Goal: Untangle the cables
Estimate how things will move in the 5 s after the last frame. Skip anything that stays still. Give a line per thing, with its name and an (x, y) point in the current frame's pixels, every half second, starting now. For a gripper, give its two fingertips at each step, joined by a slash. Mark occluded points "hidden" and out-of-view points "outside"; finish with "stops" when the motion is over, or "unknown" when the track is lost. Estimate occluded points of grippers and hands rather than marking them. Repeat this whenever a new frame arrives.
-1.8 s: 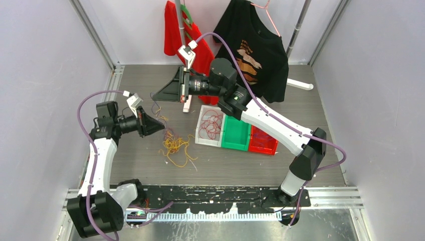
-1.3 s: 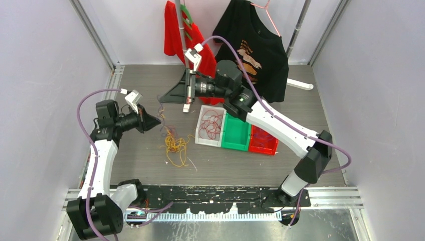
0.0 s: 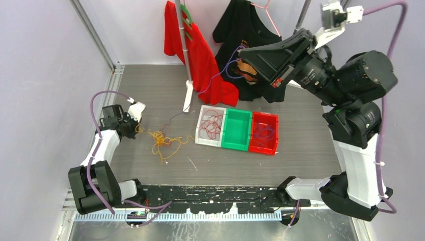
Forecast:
purple cable: (209, 87) (239, 77) (272, 71) (296, 71) (271, 80) (235, 83) (213, 77) (216, 73) (212, 80) (192, 104) (179, 108)
yellow cable: (164, 141) (161, 138) (159, 136) (159, 134) (166, 138) (170, 144) (169, 146) (170, 145) (172, 141) (174, 132) (172, 137)
thin red cable: (164, 135) (160, 134) (157, 133) (155, 132) (158, 137) (161, 142) (160, 143) (160, 143) (162, 140) (170, 134) (168, 140)
robot's left gripper: (137, 130)/(137, 131) (135, 133)/(135, 133) (131, 135)/(132, 135) (128, 131)/(128, 132) (126, 125)/(132, 129) (127, 106)/(141, 117) (177, 123)/(182, 137) (188, 131)/(191, 141) (188, 131)/(188, 131) (173, 109)/(173, 109) (166, 125)/(166, 125)
robot's right gripper: (241, 50)/(241, 50) (298, 28)/(298, 28) (352, 17)/(352, 17) (414, 13)/(414, 13) (374, 17)/(374, 17) (215, 41)/(215, 41) (225, 28)/(225, 28) (236, 22)/(236, 22) (234, 26)/(234, 26) (176, 56)/(176, 56) (167, 61)/(173, 58)

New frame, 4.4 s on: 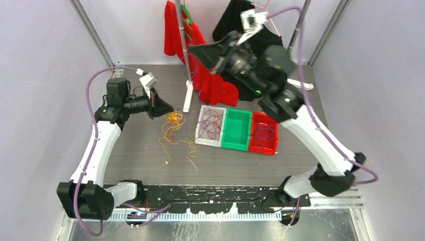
purple cable: (196, 103) (178, 105) (181, 120) (181, 131) (173, 134) (168, 130) (166, 120) (166, 113) (166, 108) stops
yellow cable: (175, 130) (173, 137) (168, 138) (164, 139) (164, 140) (162, 142) (162, 145) (167, 147) (170, 148) stops
thin red cable: (171, 132) (169, 139) (164, 143) (160, 146) (161, 148) (160, 154) (157, 152) (161, 153) stops
robot's left gripper: (173, 108)/(174, 108) (168, 120)/(168, 120) (159, 125)/(159, 125) (159, 119)/(159, 119) (159, 118)/(159, 118) (160, 118)/(160, 118) (159, 106)/(159, 106) (153, 91)/(153, 91) stops
robot's right gripper: (188, 49)/(188, 49) (165, 57)/(165, 56) (171, 75)/(189, 68) (162, 121)/(171, 109) (155, 131)/(163, 120) (154, 125)/(159, 120) (161, 138)/(164, 134) (165, 149)/(174, 139) (167, 123)/(182, 108) (181, 127)/(194, 113) (181, 114)/(188, 107)

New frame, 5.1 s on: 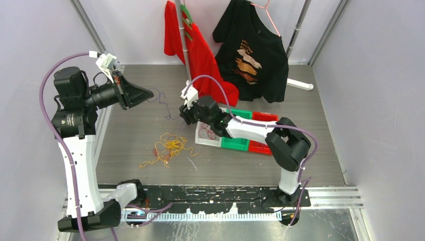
purple cable: (168, 109) (168, 109) (168, 108) (177, 107) (199, 107) (230, 108) (261, 110) (271, 112) (275, 114) (274, 114) (269, 119)
robot's left gripper: (153, 92)/(153, 92) (152, 91)/(152, 91) (151, 90)/(152, 90) (151, 93)/(152, 93) (154, 103)/(163, 108) (151, 115)/(162, 125) (150, 123)/(160, 134) stops
robot's right gripper: (181, 114)/(187, 108) (194, 110)/(206, 100) (179, 123)/(186, 112) (183, 109)/(183, 109) (216, 52)/(216, 52) (253, 60)/(253, 60) (271, 86)/(271, 86) (278, 92)/(278, 92) (293, 90)/(293, 90) (295, 91)/(295, 91) (278, 105)/(278, 105)

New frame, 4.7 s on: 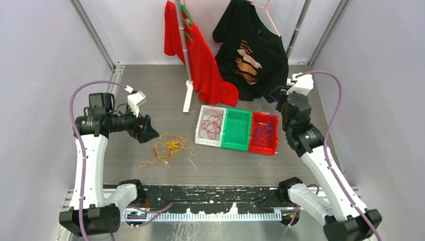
purple cable: (272, 113) (268, 123) (265, 130) (263, 131) (257, 129) (256, 129) (254, 129) (252, 130) stops
robot's right gripper: (285, 94)/(285, 94) (276, 110)/(276, 110) (271, 126)/(271, 126) (260, 133)/(265, 136) (260, 120)/(271, 126) (249, 118)/(260, 124) (239, 123)/(249, 123) (240, 126)/(245, 125) (238, 124)/(241, 124) (264, 111)/(264, 111) (257, 124)/(266, 125)

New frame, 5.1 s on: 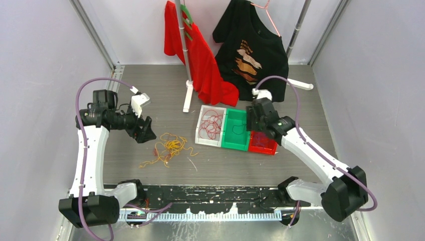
purple cable: (250, 130) (251, 130) (252, 130) (263, 130) (264, 134) stops
robot's right gripper: (249, 124)/(260, 123) (238, 131)/(247, 120) (241, 122)/(241, 122) (267, 112)/(267, 112) (267, 134)/(267, 134) (259, 132)/(267, 134) (259, 123)/(271, 127) (261, 110)/(268, 112) (263, 117)/(263, 117) (261, 122)/(266, 124) (268, 102)/(278, 106)

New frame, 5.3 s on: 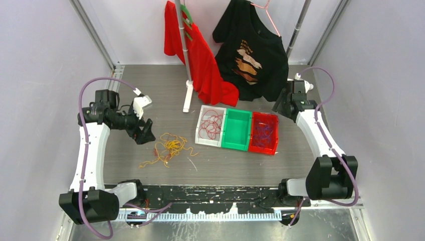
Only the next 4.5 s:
robot's left gripper: (147, 125)/(156, 138) (146, 128)/(155, 141) (147, 130)/(155, 141) (153, 135)/(160, 143) (157, 146)/(157, 147) (157, 131)/(157, 131) (141, 133)/(147, 137) stops
robot's right gripper: (275, 110)/(284, 114) (272, 116)/(276, 118) (260, 126)/(265, 129) (259, 113)/(271, 117) (244, 110)/(263, 116) (188, 116)/(203, 113) (173, 135)/(180, 130) (173, 135)/(180, 130) (169, 137)/(177, 131) (169, 135)/(171, 134)

